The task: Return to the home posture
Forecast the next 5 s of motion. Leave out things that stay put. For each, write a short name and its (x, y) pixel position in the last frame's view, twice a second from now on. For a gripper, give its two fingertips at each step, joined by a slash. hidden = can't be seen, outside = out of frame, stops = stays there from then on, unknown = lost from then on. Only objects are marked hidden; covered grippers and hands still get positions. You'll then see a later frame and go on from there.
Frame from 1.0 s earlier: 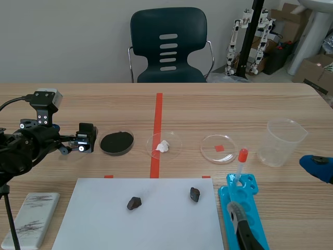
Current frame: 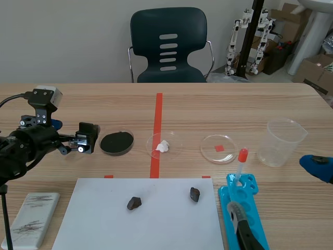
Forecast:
robot's left gripper: (62, 124)/(95, 128) (57, 127)/(92, 143) (43, 158)/(86, 183) (34, 182)/(79, 221) (22, 173)/(70, 213) (21, 168)/(70, 211) stops

